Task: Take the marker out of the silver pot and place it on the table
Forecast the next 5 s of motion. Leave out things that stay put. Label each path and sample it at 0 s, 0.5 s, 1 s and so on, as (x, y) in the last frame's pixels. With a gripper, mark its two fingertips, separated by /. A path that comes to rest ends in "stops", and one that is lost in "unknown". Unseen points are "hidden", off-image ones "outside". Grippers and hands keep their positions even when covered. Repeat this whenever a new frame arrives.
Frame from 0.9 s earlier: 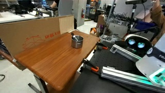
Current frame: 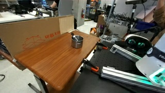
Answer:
gripper: outside outside outside/(91, 6) (83, 13)/(81, 18) (76, 21)/(75, 23) (76, 26)/(75, 29) (76, 30)/(75, 33) (76, 32)/(75, 35) (75, 34)/(74, 37) (74, 35)/(74, 36) (73, 34)/(73, 35)

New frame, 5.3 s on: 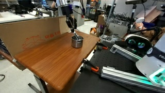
black and white marker: (76, 35) (77, 24) (81, 26) (87, 31) (86, 33) (84, 34) (84, 35) stops
gripper: (73, 31)/(73, 32) (74, 20)/(74, 20) (80, 17)/(80, 17) (86, 26)/(85, 27) (84, 31)/(83, 31) (81, 31)/(80, 32) (80, 33)/(79, 34) (81, 34)/(79, 36) (81, 32)/(77, 35) (78, 29)/(74, 32) (78, 20)/(73, 22)

